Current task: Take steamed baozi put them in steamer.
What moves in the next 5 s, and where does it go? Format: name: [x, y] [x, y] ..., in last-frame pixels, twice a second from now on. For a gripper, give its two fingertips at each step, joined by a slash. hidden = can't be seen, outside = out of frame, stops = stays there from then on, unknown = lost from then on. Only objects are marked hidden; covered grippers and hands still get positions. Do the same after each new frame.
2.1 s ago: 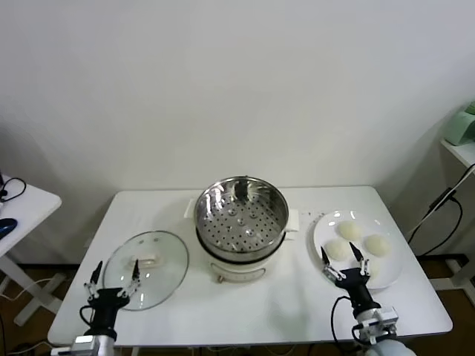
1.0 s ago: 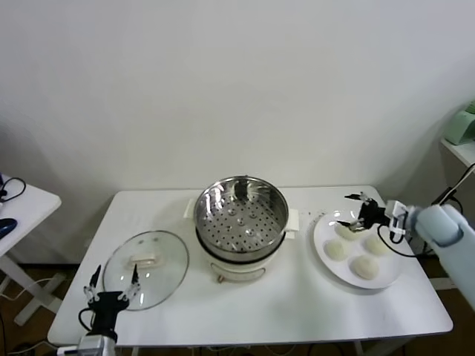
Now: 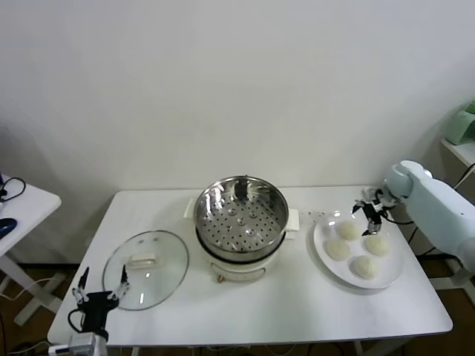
white baozi: [350, 231] [350, 231] [350, 231] [349, 223] [319, 212] [282, 200] [244, 188] [243, 193] [242, 197] [241, 201] [241, 201]
robot's left gripper: [86, 271]/[122, 267] [82, 272]/[118, 269] [82, 273]/[118, 270] [82, 275]/[117, 271] [83, 274]/[119, 270] [86, 272]/[122, 270] [84, 275]/[120, 273] stops
robot's right gripper: [351, 215]/[359, 237] [346, 220]/[354, 242] [346, 223]/[352, 242] [345, 214]/[352, 232] [320, 176]/[334, 192] [265, 173]/[286, 181] [233, 191]/[254, 193] [230, 203]/[251, 203] [231, 205]/[253, 206] [230, 205]/[256, 206] [260, 184]/[286, 196]

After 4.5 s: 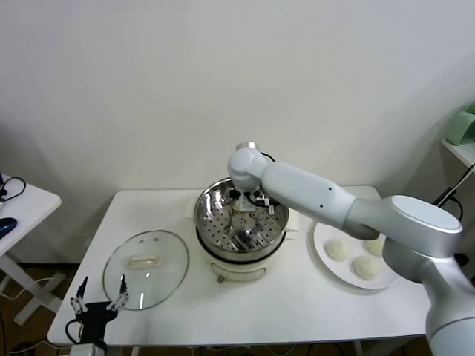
white baozi: [338, 249] [338, 249] [338, 249] [338, 249] [338, 249] [338, 249] [338, 249] [335, 239] [311, 186] [266, 175] [232, 199]
robot's left gripper: [85, 280]/[121, 277] [84, 279]/[120, 276] [89, 271]/[125, 269] [93, 274]/[129, 271] [91, 275]/[127, 273] [90, 275]/[126, 273] [90, 276]/[126, 273] [90, 275]/[126, 273] [92, 272]/[128, 270] stops
robot's right gripper: [230, 205]/[256, 206] [260, 184]/[286, 196] [314, 188]/[330, 211] [334, 221]/[344, 245] [336, 234]/[345, 258] [332, 240]/[341, 263] [333, 242]/[340, 261] [332, 228]/[337, 247] [308, 173]/[310, 192] [260, 167]/[261, 186] [227, 197]/[229, 215]

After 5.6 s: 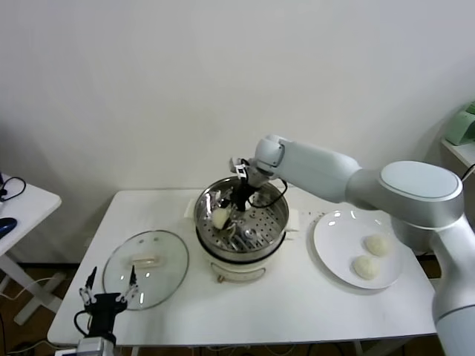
white baozi: [365, 267] [365, 267] [365, 267] [365, 267] [365, 267] [365, 267] [365, 267] [365, 267] [365, 267] [361, 259] [338, 222]
robot's left gripper: [94, 270]/[130, 268] [93, 273]/[130, 270] [93, 272]/[129, 270] [96, 269]/[131, 268] [93, 272]/[129, 271] [92, 278]/[128, 276] [93, 280]/[128, 278] [93, 281]/[128, 279] [93, 281]/[128, 279] [93, 281]/[129, 278] [95, 278]/[131, 276]
robot's right gripper: [219, 213]/[222, 231] [220, 215]/[223, 236] [223, 210]/[227, 232] [259, 187]/[266, 211] [329, 207]/[341, 233] [357, 243]/[370, 270] [363, 253]/[375, 279] [358, 254]/[369, 280] [358, 259]/[368, 281] [355, 256]/[364, 276] [335, 215]/[346, 234]

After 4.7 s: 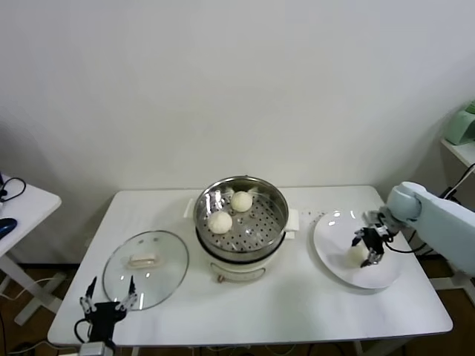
white baozi: [358, 254] [325, 201] [284, 188] [259, 205] [250, 224] [242, 239] stops
robot's left gripper: [94, 280]/[129, 278] [95, 278]/[131, 277] [101, 277]/[136, 275] [102, 277]/[138, 275] [103, 279]/[138, 276] [103, 281]/[138, 278] [102, 283]/[137, 280] [102, 284]/[136, 281] [100, 280]/[135, 277] [102, 273]/[137, 271] [108, 264]/[142, 263]
robot's right gripper: [350, 247]/[359, 267] [320, 189]/[334, 207] [267, 182]/[290, 192] [238, 221]/[262, 222] [232, 243]/[256, 241] [232, 245]/[255, 243] [229, 247]/[252, 245] [225, 245]/[254, 242] [230, 227]/[260, 226] [283, 191]/[310, 207] [348, 200]/[361, 226]

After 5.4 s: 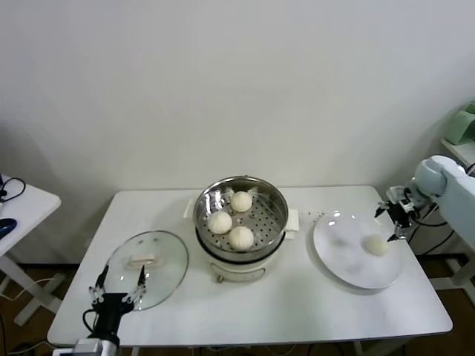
white baozi: [377, 245] [377, 245] [377, 245] [377, 245] [377, 245] [376, 242] [365, 221] [327, 182] [278, 180] [263, 201] [265, 214]
robot's left gripper: [106, 269]/[141, 268] [104, 271]/[139, 270] [107, 272]/[141, 271] [108, 274]/[142, 273] [109, 275]/[143, 274] [109, 275]/[143, 274] [109, 274]/[143, 273] [116, 271]/[150, 272] [122, 268]/[157, 269] stops
robot's right gripper: [374, 218]/[386, 242] [376, 235]/[387, 258] [373, 237]/[383, 260] [371, 234]/[381, 257] [372, 234]/[382, 257] [374, 237]/[381, 256] [368, 222]/[374, 240] [332, 174]/[333, 192] [277, 169]/[278, 186] [262, 197]/[263, 214] [265, 208]/[267, 225]

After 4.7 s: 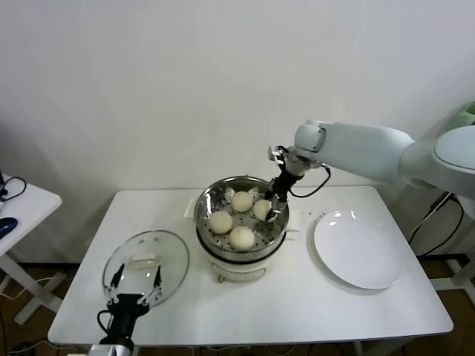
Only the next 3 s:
robot's left gripper: [122, 267]/[157, 268] [122, 268]/[157, 268] [121, 268]/[156, 268] [120, 267]/[155, 267] [118, 261]/[154, 263] [118, 251]/[154, 254] [115, 246]/[151, 249]
robot's right gripper: [263, 203]/[265, 221] [264, 209]/[266, 226] [262, 209]/[264, 227] [261, 199]/[263, 221] [274, 166]/[272, 189] [306, 161]/[293, 183] [326, 167]/[304, 183]

